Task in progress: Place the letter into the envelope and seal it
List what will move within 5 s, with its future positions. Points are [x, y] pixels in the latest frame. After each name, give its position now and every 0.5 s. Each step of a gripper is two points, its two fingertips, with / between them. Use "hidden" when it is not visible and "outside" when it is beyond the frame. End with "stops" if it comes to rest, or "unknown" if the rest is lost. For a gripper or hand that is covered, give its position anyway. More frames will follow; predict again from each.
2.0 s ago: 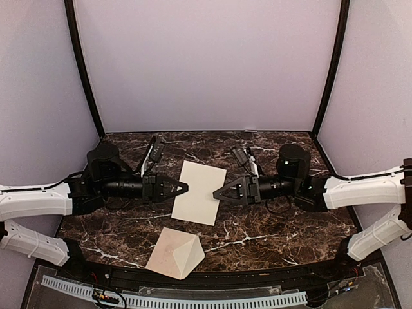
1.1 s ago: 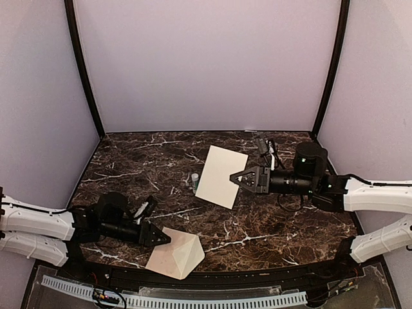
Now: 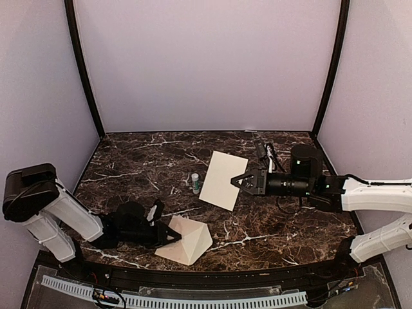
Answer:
cream folded letter: [223, 181] [222, 194] [216, 213] [213, 229] [217, 235] [221, 239] [223, 239] [223, 242] [222, 237] [223, 219] [217, 211]
pale pink envelope: [184, 239] [190, 234] [189, 234] [189, 235] [192, 238] [194, 241] [194, 241] [194, 241] [197, 239] [202, 230] [191, 236]
robot's left gripper: [178, 237]/[180, 236] [188, 220]/[191, 218] [173, 219]/[183, 216] [168, 231]/[179, 229] [169, 238]/[180, 236] [171, 243]/[181, 242] [168, 241]/[180, 239] [170, 241]/[181, 241] [175, 243]/[185, 242] [172, 226]/[184, 226] [188, 216]/[194, 217]
robot's right gripper: [232, 181]/[232, 181] [233, 187]/[234, 187] [223, 213]/[223, 213] [220, 228]/[220, 228] [226, 236]/[227, 236] [231, 238]/[232, 238] [233, 237]/[234, 237] [233, 240]/[234, 241] [231, 240]/[231, 240] [228, 219]/[228, 219] [225, 201]/[225, 201]

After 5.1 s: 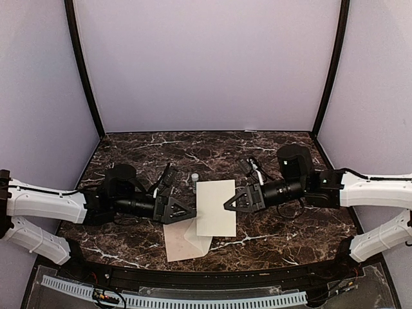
cream folded letter: [216, 209] [212, 213] [210, 213] [210, 211] [210, 211] [217, 213] [219, 219] [216, 228] [214, 232] [212, 232] [210, 233]
robot's left gripper: [190, 213]/[195, 214] [196, 211]/[196, 211] [195, 209]/[195, 209] [194, 209]/[194, 209] [194, 208]/[194, 208] [192, 208]/[192, 207] [167, 234]/[178, 229] [160, 241]/[170, 237] [163, 240]/[171, 237] stops
robot's right gripper: [225, 207]/[225, 207] [221, 213]/[221, 213] [209, 212]/[210, 212] [203, 214]/[204, 214] [201, 212]/[202, 212] [201, 209]/[201, 209] [216, 222]/[217, 223] [210, 227]/[210, 227] [211, 230]/[212, 230] stops

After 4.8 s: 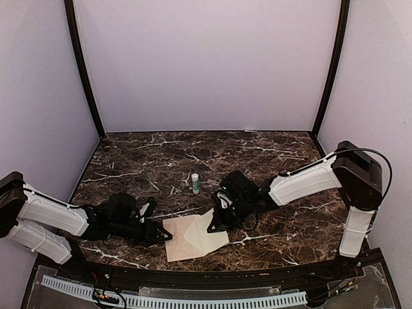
cream folded letter: [210, 232] [210, 233] [209, 232] [206, 229] [206, 229] [206, 231] [205, 231] [202, 230] stops
pale pink envelope: [187, 238] [187, 238] [187, 237] [186, 235] [184, 236] [184, 236] [185, 235] [183, 234] [182, 234] [182, 233] [178, 234]
robot's left gripper: [164, 239]/[171, 237] [165, 239]/[172, 237] [165, 239]/[172, 237] [165, 239]/[172, 237] [158, 237]/[166, 235] [160, 236]/[167, 235] [162, 236]/[169, 234] [161, 236]/[168, 234] [155, 235]/[164, 233] [158, 233]/[167, 232] [152, 229]/[163, 228]
robot's right gripper: [209, 230]/[209, 231] [209, 232]/[210, 232] [207, 232]/[207, 232] [202, 229]/[202, 229] [202, 229]/[202, 229] [205, 230]/[205, 230] [202, 231]/[202, 231] [199, 231]/[199, 231] stops

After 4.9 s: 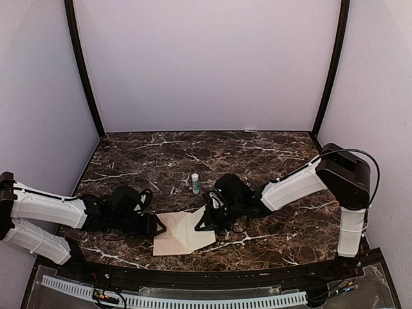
robot's left gripper: [154, 230]/[165, 228] [156, 230]/[161, 230] [167, 230]/[169, 230] [168, 230]/[170, 230] [169, 229]/[170, 229] [169, 229]/[170, 229] [169, 230]/[170, 229] stops

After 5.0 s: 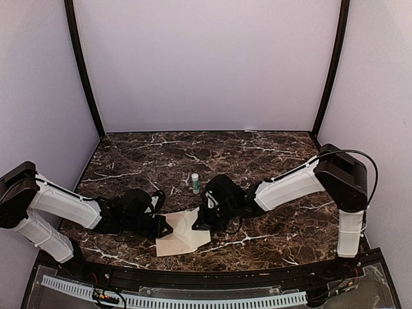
pale pink envelope: [180, 232] [179, 232] [178, 233] [178, 234] [176, 234] [179, 234] [181, 234] [183, 233] [186, 232] [189, 232] [192, 231]
robot's left gripper: [172, 231]/[172, 231] [172, 231]/[172, 231] [171, 232]/[171, 232] [171, 232]/[172, 232] [174, 233]/[174, 233] [157, 226]/[166, 226] [153, 234]/[162, 233] [159, 234]/[164, 233] stops
robot's right gripper: [193, 228]/[194, 228] [188, 230]/[188, 231] [188, 228]/[195, 230] [198, 230]/[198, 230] [191, 230]/[191, 230] [194, 231]/[194, 231] [192, 228]/[200, 230] [202, 229]/[202, 229] [196, 229]/[196, 229] [193, 227]/[199, 228] [198, 224]/[213, 223]

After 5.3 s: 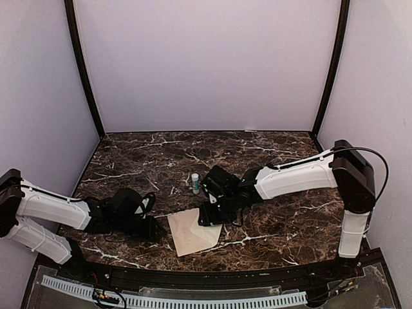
robot's left gripper: [162, 234]/[166, 233] [170, 232]/[174, 232] [173, 232]/[176, 231] stops
robot's right gripper: [199, 223]/[213, 222] [200, 226]/[213, 224] [196, 226]/[210, 225] [194, 225]/[208, 224] [202, 227]/[210, 228] [208, 228]/[210, 228] [209, 228]/[209, 228] [205, 228]/[206, 228] [206, 223]/[216, 224] [209, 225]/[213, 225] [211, 226]/[212, 227]

